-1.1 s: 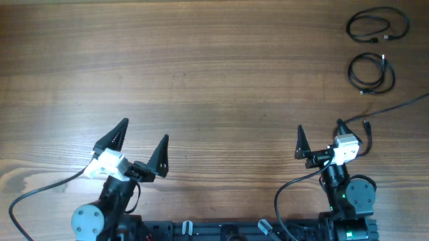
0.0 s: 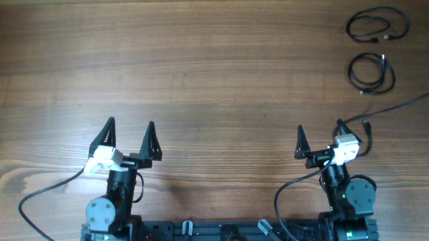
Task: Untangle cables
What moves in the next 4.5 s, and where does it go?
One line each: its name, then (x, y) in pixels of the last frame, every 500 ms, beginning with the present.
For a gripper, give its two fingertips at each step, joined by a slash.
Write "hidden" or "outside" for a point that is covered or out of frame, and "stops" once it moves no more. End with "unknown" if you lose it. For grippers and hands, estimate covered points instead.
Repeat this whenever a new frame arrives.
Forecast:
robot's left gripper: (113, 118)/(150, 122) (118, 128)/(153, 128) stops

